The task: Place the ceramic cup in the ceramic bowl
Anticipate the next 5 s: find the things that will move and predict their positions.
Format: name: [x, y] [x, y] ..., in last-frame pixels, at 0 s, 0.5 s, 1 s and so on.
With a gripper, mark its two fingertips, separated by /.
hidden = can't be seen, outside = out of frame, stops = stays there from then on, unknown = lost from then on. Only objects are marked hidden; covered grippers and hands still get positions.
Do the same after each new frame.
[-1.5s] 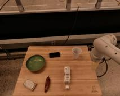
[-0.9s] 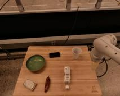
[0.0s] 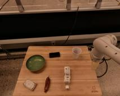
robot's right gripper: [93, 70]/[89, 56] [90, 66]/[87, 54] [88, 64]/[84, 52] [87, 63]/[82, 51] [85, 62]/[80, 51] [84, 62]/[79, 51] [83, 62]/[79, 52] [83, 62]/[78, 52] [82, 63]/[78, 53] [81, 61]/[78, 55] [80, 58]/[80, 57]

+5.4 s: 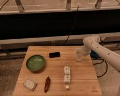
translucent white cup: [79, 55] [79, 55] [77, 55] [74, 55] [68, 55] [63, 55] [57, 54] [51, 55] [44, 56] [39, 57] [38, 57]
robot's right gripper: [81, 58]/[80, 58] [80, 58]/[80, 58] [80, 58]/[79, 58] [77, 58]/[77, 57] [71, 57]/[71, 57] [65, 57]/[64, 57] [60, 58]/[59, 57] [54, 58]/[53, 57] [48, 58]/[47, 57] [43, 59]/[42, 58] [42, 59]/[41, 59]

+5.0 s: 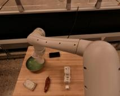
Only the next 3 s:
translucent white cup: [38, 57] [36, 58] [36, 59] [35, 59] [35, 59] [35, 59] [36, 61]
robot's right gripper: [42, 59]/[41, 59] [40, 60]/[39, 59] [39, 60]/[39, 60] [39, 60]/[38, 60] [39, 61]/[37, 60] [41, 62]/[36, 59] [43, 63]/[34, 58]

